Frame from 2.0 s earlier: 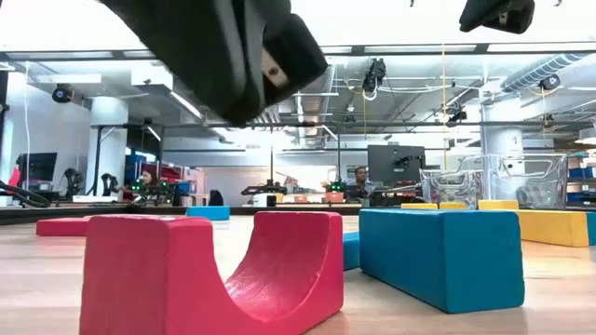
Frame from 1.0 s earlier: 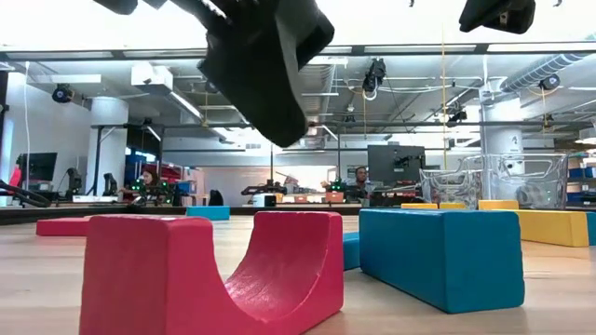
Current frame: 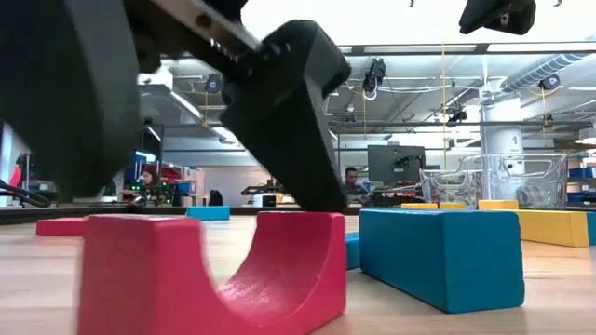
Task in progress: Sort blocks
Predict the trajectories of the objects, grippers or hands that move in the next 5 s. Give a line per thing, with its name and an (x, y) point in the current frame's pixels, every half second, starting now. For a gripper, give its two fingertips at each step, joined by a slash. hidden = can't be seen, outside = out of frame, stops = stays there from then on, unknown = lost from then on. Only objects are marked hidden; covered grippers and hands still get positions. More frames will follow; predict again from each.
red arch block: (212, 281) (196, 281) (203, 281) (170, 253) (186, 138) hidden hidden hidden hidden hidden hidden
left gripper: (82, 197)/(335, 210) (62, 306)/(335, 262) (86, 333)/(337, 292) (41, 312)/(298, 273) (109, 156)/(274, 153) outside outside outside outside outside outside
right gripper: (463, 33)/(459, 25) (463, 33)/(459, 26) (463, 34)/(459, 27) (463, 34)/(460, 27) (464, 35)/(460, 28) (461, 36)/(457, 29) (448, 37)/(445, 30) (410, 46)/(405, 38) (389, 64)/(384, 56) (378, 76)/(372, 69) (367, 58)/(360, 51)

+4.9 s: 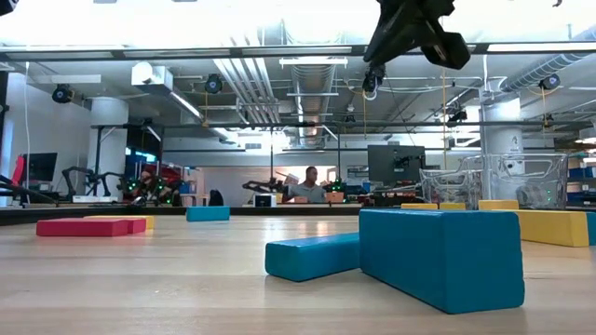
left gripper: outside outside outside outside (210, 25)/(212, 21) (210, 33)/(212, 29) (210, 34)/(212, 30) (210, 36)/(212, 33) (212, 42)/(214, 38) stops
right gripper: (372, 66)/(364, 60) (350, 26)/(345, 18) outside outside (367, 29)/(364, 24) (391, 89)/(386, 86) (405, 132)/(397, 134) (426, 173)/(403, 181) (437, 172)/(405, 184) (423, 172)/(398, 185) (440, 200)/(409, 205)

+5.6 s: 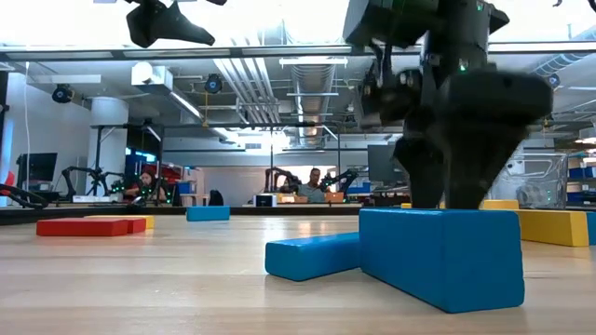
flat blue block: hidden hidden hidden (448, 86) (522, 63) hidden hidden hidden hidden hidden hidden
left gripper: (212, 44)/(214, 40) (212, 44)/(214, 40) (212, 44)/(214, 40) (214, 41)/(216, 38) (218, 34)/(220, 31) (228, 30)/(231, 26) (242, 29)/(244, 25) (255, 27)/(258, 23) (273, 26)/(275, 22) stops
right gripper: (461, 233)/(424, 228) (463, 248)/(427, 239) (456, 248)/(431, 240) (458, 138)/(430, 141) (539, 54)/(502, 66) outside outside outside outside outside outside

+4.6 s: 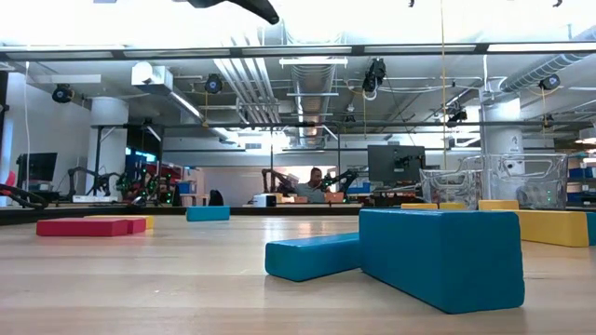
flat yellow block: (120, 222) (120, 222) (120, 222) (120, 222) (120, 222) (120, 222) (120, 222) (120, 222) (123, 222) (135, 217) (183, 180)
left gripper: (275, 23)/(278, 19) (275, 23)/(278, 19) (261, 1)/(264, 0) (205, 50)/(214, 58) (148, 100)/(165, 117) (113, 152)/(136, 167) (113, 195)/(136, 199) (117, 217)/(136, 216) (122, 226)/(138, 224) (137, 221)/(146, 218) (186, 180)/(192, 176)
right gripper: outside outside outside outside outside (396, 19)/(415, 62) (374, 19)/(397, 61) stops

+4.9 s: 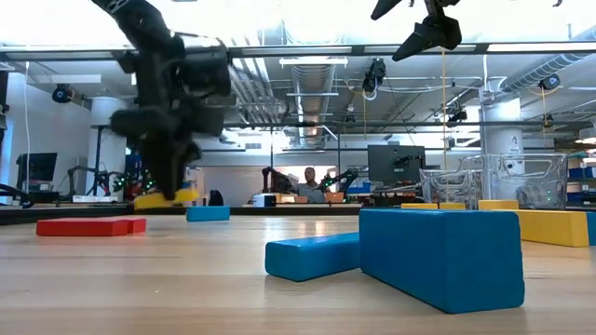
flat yellow block: (167, 198) (249, 105) (283, 66) (313, 59) (330, 58) (330, 57) (343, 64) (392, 89) (459, 120) (473, 161) (481, 196)
left gripper: (170, 199)/(176, 195) (252, 104)/(256, 100) (287, 65)/(291, 60) (318, 58)/(322, 53) (335, 56)/(339, 51) (336, 54)/(340, 49) (329, 60)/(335, 52) (319, 69)/(326, 57) (309, 74)/(316, 63) (305, 77)/(311, 66) (312, 79)/(320, 67)
right gripper: (372, 19)/(394, 60) (364, 21)/(395, 64) (337, 7)/(363, 55) (328, 17)/(356, 63) (329, 31)/(355, 68) (334, 37)/(348, 60) (346, 49)/(356, 59) (391, 76)/(401, 80) (454, 112)/(464, 110) (465, 140)/(477, 138) (465, 143)/(475, 141)

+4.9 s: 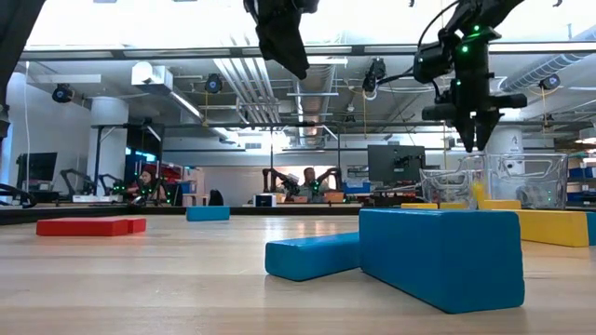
left gripper: (302, 79)/(308, 68) (342, 77)/(352, 66) (354, 109)/(367, 102) (367, 142)/(378, 135) (379, 175)/(389, 168) (392, 208)/(400, 202) (387, 216)/(397, 211) (394, 212)/(402, 206) (400, 209)/(409, 202) (399, 211)/(407, 206) (403, 212)/(411, 207)
right gripper: (469, 152)/(481, 150) (452, 119)/(457, 117) (450, 62)/(457, 67) (446, 64)/(453, 68) (442, 69)/(448, 73) (438, 74)/(444, 78) stops

